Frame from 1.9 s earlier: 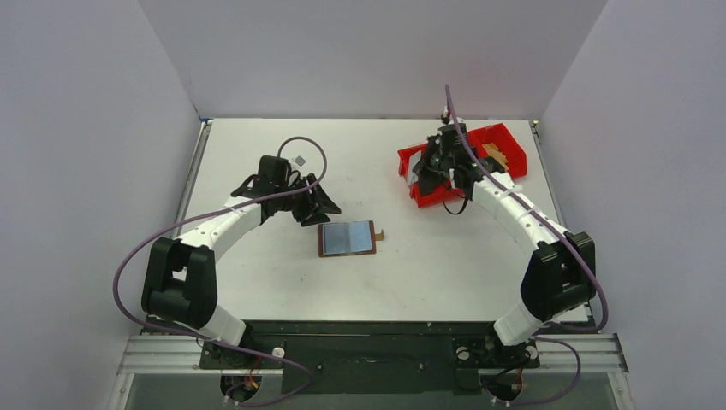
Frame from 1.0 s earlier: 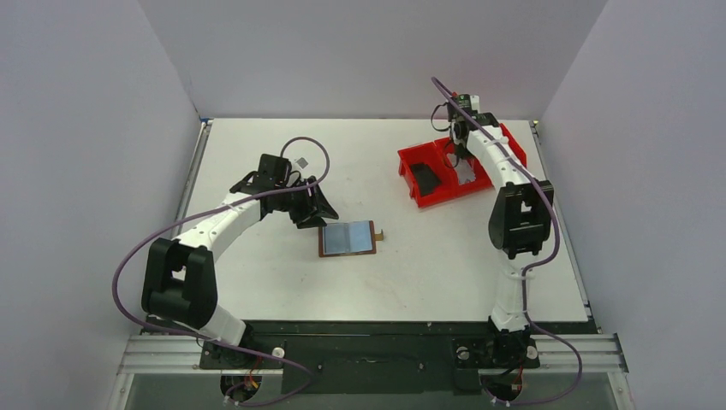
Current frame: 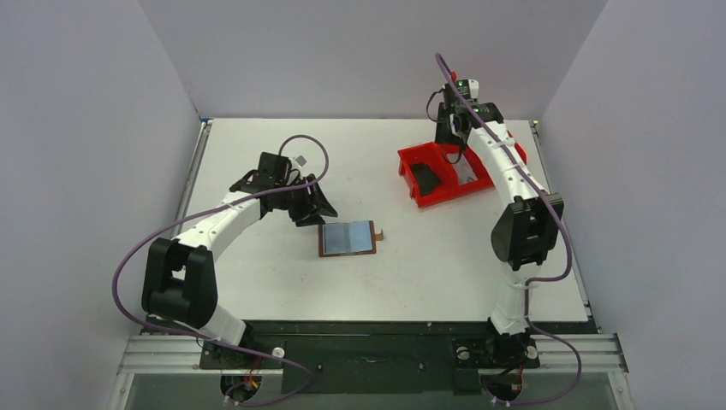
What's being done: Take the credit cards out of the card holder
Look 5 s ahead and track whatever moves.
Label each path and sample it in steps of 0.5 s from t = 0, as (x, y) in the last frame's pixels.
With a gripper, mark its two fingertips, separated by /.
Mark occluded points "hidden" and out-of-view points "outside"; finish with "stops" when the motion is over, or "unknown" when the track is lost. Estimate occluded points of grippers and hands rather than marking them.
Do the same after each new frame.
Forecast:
robot's left gripper: (326, 220)/(336, 214) (309, 221)/(319, 214) (299, 230)/(310, 223) (290, 234)/(301, 227) (289, 235)/(299, 228) (289, 235)/(299, 228) (290, 236)/(301, 228) (305, 239)/(316, 232) (316, 242)/(326, 235) (322, 242)/(330, 237) (329, 240)/(329, 240)
robot's right gripper: (444, 141)/(459, 143) (390, 183)/(405, 184) (346, 223)/(360, 221) (330, 239)/(344, 237) (327, 244)/(342, 241) (331, 243)/(338, 242) stops

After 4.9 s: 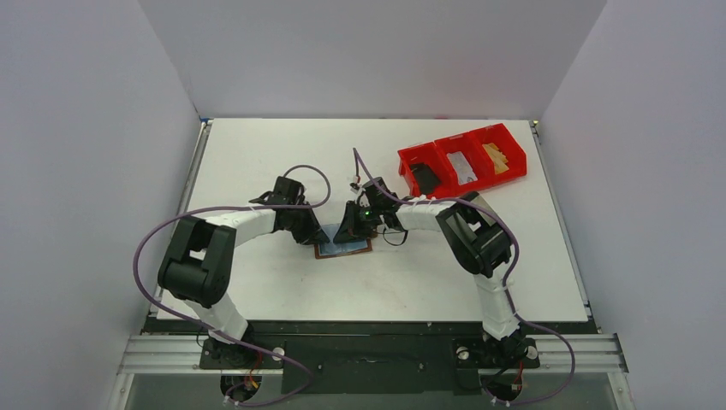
robot's left gripper: (328, 240)/(329, 240) (327, 236)/(327, 236) (342, 227)/(346, 225) (349, 235)/(361, 229) (343, 222)/(355, 215) (307, 223)/(318, 214) (294, 235)/(306, 226) (291, 236)/(303, 227) (292, 237)/(304, 228) (298, 241)/(310, 232) (314, 236)/(324, 229)
robot's right gripper: (334, 242)/(334, 243) (339, 227)/(348, 230) (357, 224)/(366, 226) (376, 212)/(385, 214) (370, 213)/(380, 214) (338, 219)/(348, 219) (330, 233)/(342, 230) (326, 241)/(338, 238) (329, 241)/(335, 240) stops

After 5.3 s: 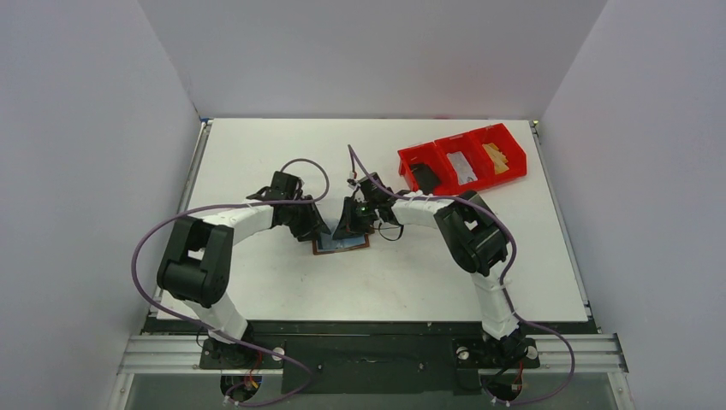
robot's left gripper: (323, 236)/(329, 232) (327, 234)/(327, 234) (334, 228)/(334, 228) (351, 225)/(360, 221) (358, 230)/(368, 226) (324, 217)/(332, 212) (318, 229)/(322, 227) (322, 231)/(322, 231) (323, 232)/(323, 232) (327, 232)/(327, 232) (329, 229)/(329, 229)
robot's right gripper: (333, 239)/(333, 239) (329, 235)/(336, 237) (343, 212)/(354, 215) (362, 214)/(374, 217) (377, 209)/(389, 212) (348, 214)/(360, 216) (334, 230)/(343, 232) (336, 233)/(344, 234) (337, 231)/(343, 232) (338, 227)/(342, 229) (339, 225)/(343, 227)

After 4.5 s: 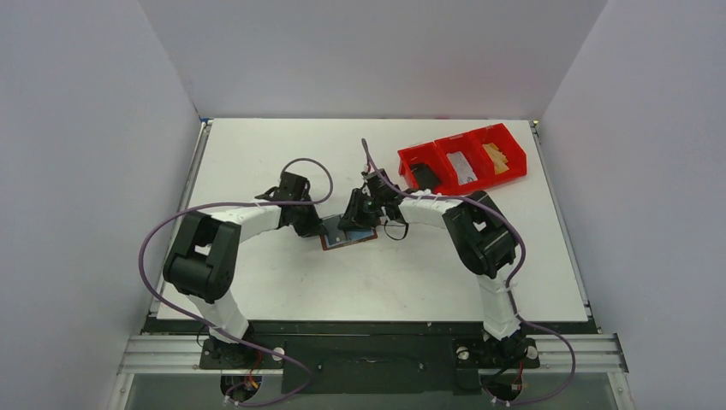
black credit card: (335, 231) (336, 229) (338, 228) (339, 227) (341, 226) (349, 225) (357, 224) (360, 220) (358, 212) (349, 203) (346, 195)
robot's left gripper: (327, 232)/(327, 232) (329, 229)/(329, 229) (330, 229)/(330, 229) (331, 229)/(331, 229) (331, 228)/(331, 228) (331, 228)/(331, 228) (331, 228)/(331, 228) (329, 230)/(329, 230) (326, 215)/(334, 211) (333, 207)/(340, 201) (341, 191)/(341, 191)
robot's right gripper: (338, 227)/(342, 229) (339, 225)/(343, 227) (340, 225)/(342, 227) (342, 223)/(342, 223) (347, 221)/(347, 221) (353, 223)/(353, 223) (361, 222)/(361, 222) (363, 216)/(363, 216) (365, 212)/(365, 212) (354, 198)/(354, 198) (351, 194)/(351, 195)

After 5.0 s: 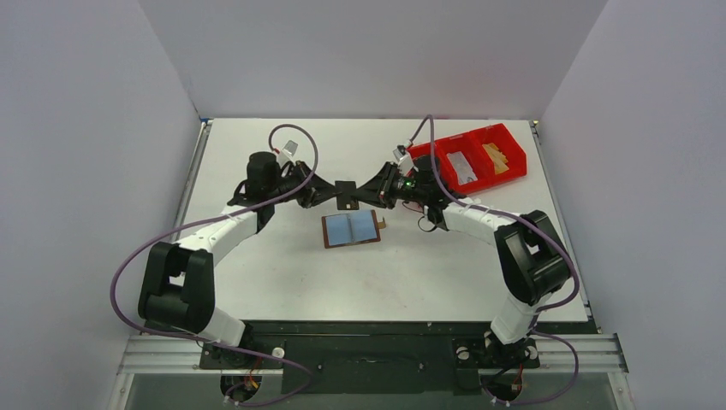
black credit card: (346, 195) (348, 189) (367, 181) (410, 176) (430, 179) stops
robot's left gripper: (342, 191)/(342, 191) (343, 186)/(343, 186) (341, 193)/(343, 188) (323, 203)/(329, 198) (319, 212)/(326, 207) (319, 210)/(326, 206) (319, 210)/(326, 205) (318, 210)/(325, 205) (292, 212)/(300, 206) (283, 216)/(291, 209) (284, 218)/(292, 212)
robot's right gripper: (351, 194)/(351, 195) (343, 190)/(344, 193) (345, 193)/(345, 193) (405, 171)/(405, 171) (437, 167)/(437, 167) (432, 165)/(432, 165) (428, 164)/(432, 162) (413, 162)/(427, 159) (367, 190)/(384, 189) (329, 229)/(347, 227) (326, 232)/(345, 229)

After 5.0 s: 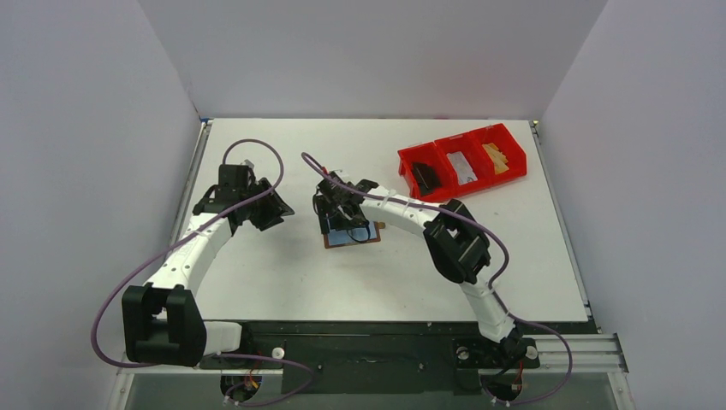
brown card holder with blue sleeves: (351, 229) (351, 230) (348, 230) (346, 232) (345, 233) (342, 232) (341, 229) (337, 230) stops
robot's left gripper: (284, 218)/(292, 212) (285, 218)/(292, 212) (285, 219)/(293, 212) (292, 226)/(300, 220) (306, 241)/(313, 234) (315, 239)/(321, 232) (320, 232)/(320, 232) (317, 231)/(317, 231) stops
robot's right gripper: (325, 232)/(344, 229) (327, 234)/(341, 231) (331, 232)/(331, 232) (328, 234)/(328, 234) (330, 233)/(330, 233) (325, 227)/(325, 227) (325, 225)/(325, 225) (320, 226)/(331, 230) (338, 218)/(349, 221) (350, 228)/(362, 228) (359, 237)/(361, 237)

